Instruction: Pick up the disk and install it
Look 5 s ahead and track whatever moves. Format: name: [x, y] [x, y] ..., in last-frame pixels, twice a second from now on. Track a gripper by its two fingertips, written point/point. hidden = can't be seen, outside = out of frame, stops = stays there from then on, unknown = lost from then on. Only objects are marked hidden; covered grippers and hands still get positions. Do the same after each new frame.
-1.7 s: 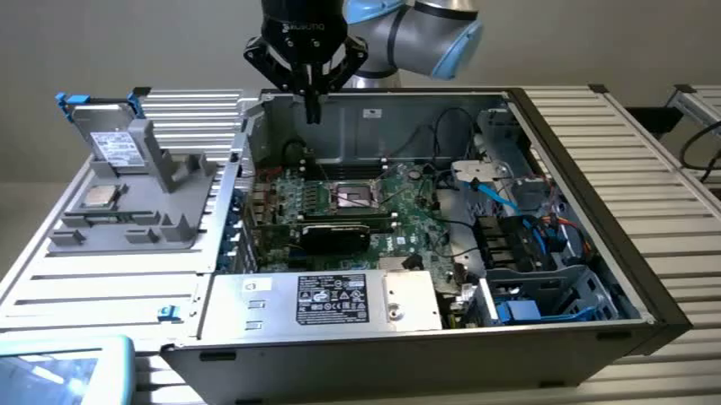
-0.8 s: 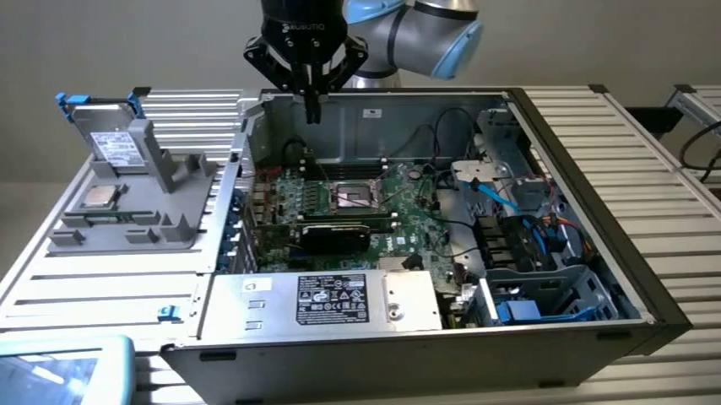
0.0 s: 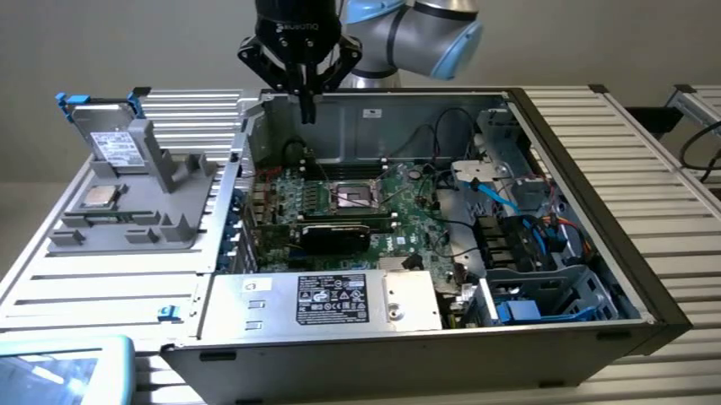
gripper: [310, 119]/[310, 119] [293, 119]/[292, 119] [274, 119]/[273, 119] [255, 119]/[255, 119] [236, 119]/[236, 119] [218, 119]/[217, 119] [208, 116]/[207, 116] [198, 112]/[198, 112] [186, 109]/[186, 109] [172, 106]/[171, 106] [158, 103]/[157, 103]

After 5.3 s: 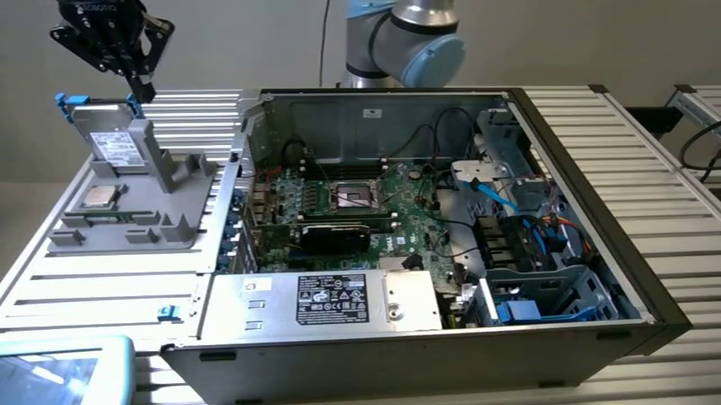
gripper: [150, 101]/[149, 101] [138, 97]/[138, 97] [129, 93]/[129, 93] [121, 89]/[121, 89] [115, 85]/[114, 85] [109, 81]/[109, 81] [103, 77]/[102, 77] [96, 74]/[96, 74] [91, 71]/[90, 71] [84, 69]/[84, 69] [78, 68]/[78, 68]

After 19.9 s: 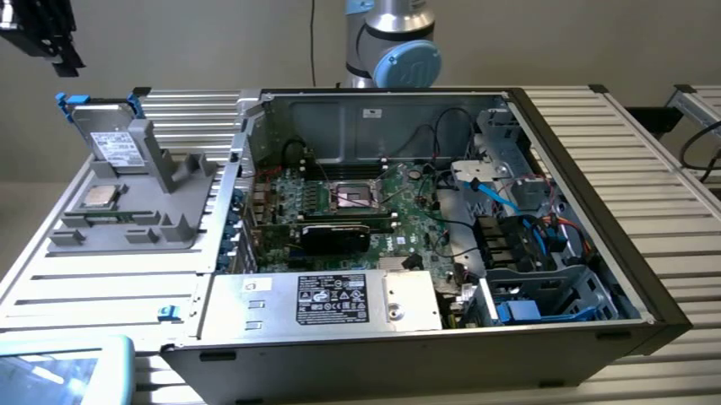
gripper: [77, 71]/[73, 77] [78, 68]/[69, 81] [76, 70]/[64, 84] [76, 74]/[64, 87] [80, 78]/[67, 92] [83, 84]/[71, 97] [86, 87]/[73, 103] [89, 92]/[76, 108] [92, 97]/[79, 113] [94, 100]/[82, 117] [94, 104]/[82, 121]

